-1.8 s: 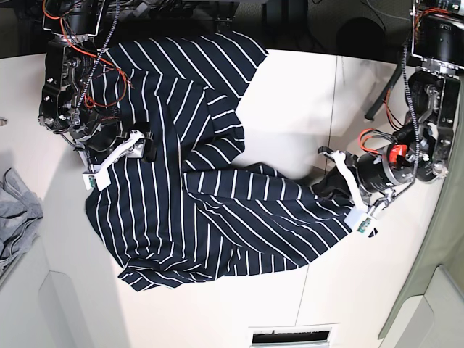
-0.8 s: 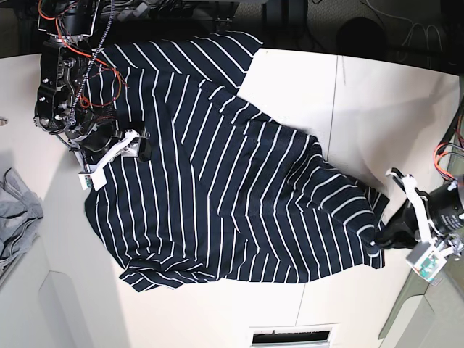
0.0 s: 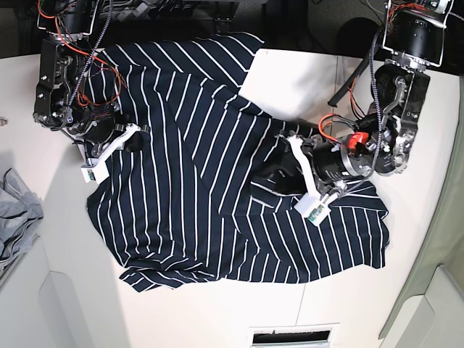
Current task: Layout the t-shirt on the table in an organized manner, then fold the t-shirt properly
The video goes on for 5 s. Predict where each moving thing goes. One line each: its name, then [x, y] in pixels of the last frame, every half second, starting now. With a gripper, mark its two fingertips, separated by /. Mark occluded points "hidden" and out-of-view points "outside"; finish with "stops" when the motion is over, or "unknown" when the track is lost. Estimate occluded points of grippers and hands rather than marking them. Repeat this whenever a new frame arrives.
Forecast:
navy white-striped t-shirt: [216, 176] [216, 176] [216, 176] [216, 176] [217, 175] [219, 172] [218, 169] [219, 162] stops
robot's left gripper: [272, 190]/[254, 174] [348, 230]/[327, 219] [358, 195]/[338, 186] [353, 203]/[333, 191] [325, 183]/[324, 182] [391, 184]/[390, 184] [418, 163]/[417, 162] [415, 143]/[404, 125] [380, 165]/[360, 150] [403, 168]/[386, 170] [392, 162]/[374, 165]
robot's right gripper: [141, 150]/[140, 150] [141, 150]/[140, 150] [141, 149]/[140, 149] [141, 149]/[140, 149] [141, 148]/[140, 148] [137, 147]/[137, 147] [113, 149]/[113, 149] [105, 153]/[105, 153] [106, 153]/[106, 153] [106, 152]/[105, 152] [111, 152]/[111, 152]

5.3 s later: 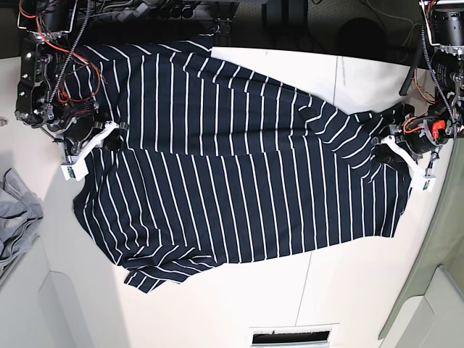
navy white-striped t-shirt: [221, 161] [220, 159] [222, 155] [225, 151] stops
robot's left gripper: [372, 161]/[372, 161] [392, 167]/[392, 166] [398, 62]/[398, 62] [445, 112]/[437, 107] [409, 139]/[396, 130] [385, 171]/[371, 161] [364, 157]/[342, 146] [370, 149]/[347, 140] [355, 162]/[334, 154] [353, 147]/[331, 135] [375, 146]/[374, 145]
robot's right gripper: [117, 152]/[117, 152] [113, 151]/[112, 151] [97, 166]/[97, 166] [94, 186]/[93, 186] [96, 186]/[90, 186] [84, 154]/[72, 153] [85, 192]/[68, 189] [104, 196]/[86, 192] [106, 190]/[89, 186] stops

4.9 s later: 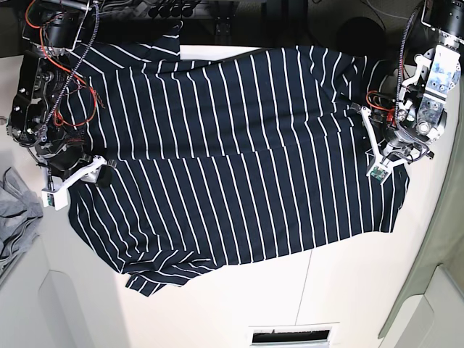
robot's left gripper: [372, 147]/[362, 141] [405, 142]/[405, 142] [396, 167]/[377, 158] [379, 143]/[361, 134] [377, 136]/[372, 133] [384, 121]/[377, 117] [381, 145]/[367, 139] [382, 144]/[365, 136] [370, 131]/[363, 128] [387, 135]/[386, 135] [409, 102]/[408, 101]
robot's right gripper: [105, 190]/[88, 186] [105, 191]/[87, 187] [104, 192]/[87, 188] [104, 192]/[87, 188] [104, 192]/[87, 188] [104, 192]/[87, 188] [104, 192]/[87, 188] [104, 192]/[87, 188] [104, 191]/[87, 187] [105, 191]/[87, 187] [92, 192]/[74, 188]

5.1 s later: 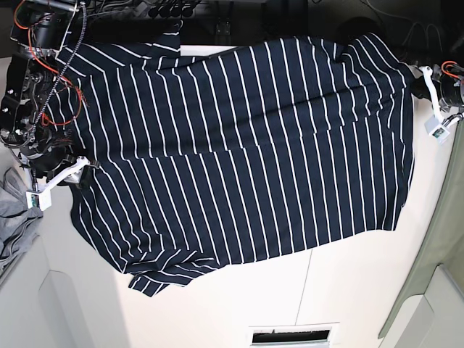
navy white-striped t-shirt: [229, 145] [229, 145] [228, 146] [223, 147] [223, 148] [219, 148] [217, 154] [215, 171] [218, 182] stops
robot's left gripper: [406, 92]/[406, 91] [448, 158]/[444, 156] [377, 158]/[373, 157] [397, 141]/[393, 140] [401, 180]/[397, 179] [364, 97]/[361, 94] [360, 129]/[356, 127] [356, 181]/[352, 179] [364, 201]/[359, 198] [397, 186]/[389, 183] [406, 135]/[397, 133]
robot's right gripper: [88, 192]/[70, 189] [93, 201]/[88, 200] [135, 189]/[134, 189] [122, 190]/[122, 190] [113, 213]/[112, 213] [101, 142]/[100, 142] [103, 135]/[102, 135] [100, 171]/[100, 171] [96, 199]/[96, 199] [48, 152]/[48, 152] [51, 95]/[39, 93]

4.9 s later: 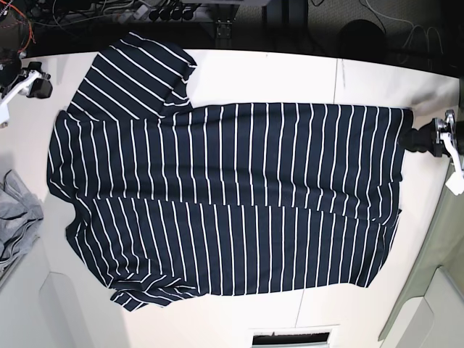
navy white-striped t-shirt: [216, 183] [216, 183] [216, 182] [216, 182] [218, 180] [217, 183] [225, 199] [228, 206] [228, 210] stops
robot's left gripper: [407, 144]/[398, 141] [396, 111]/[386, 108] [430, 138]/[419, 136] [406, 121]/[392, 119] [400, 118]/[399, 118] [422, 129]/[421, 129] [414, 144]/[413, 144] [400, 173]/[399, 173] [403, 177]/[393, 176] [408, 162]/[395, 163] [398, 156]/[382, 155]
robot's right gripper: [48, 99]/[39, 98] [99, 87]/[87, 88] [119, 89]/[108, 88] [121, 89]/[109, 88] [115, 77]/[114, 77] [84, 85]/[83, 85] [88, 160]/[87, 160] [96, 201]/[95, 201] [103, 194]/[88, 190] [52, 171]/[37, 162] [68, 159]/[50, 148]

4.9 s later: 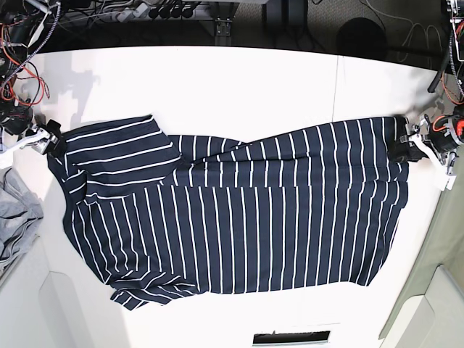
navy white-striped t-shirt: [228, 210] [228, 210] [225, 182] [222, 165] stops
robot's left gripper: [402, 161]/[386, 160] [374, 153]/[373, 153] [396, 136]/[395, 136] [396, 119]/[395, 118] [402, 121]/[396, 118] [403, 124]/[393, 120] [405, 93]/[393, 88] [402, 86]/[389, 80] [386, 96]/[386, 96] [391, 113]/[384, 107] [408, 83]/[396, 80]
robot's right gripper: [61, 158]/[43, 147] [98, 163]/[86, 156] [85, 130]/[83, 130] [75, 99]/[73, 99] [65, 114]/[56, 111] [48, 123]/[39, 121] [48, 123]/[34, 120] stops

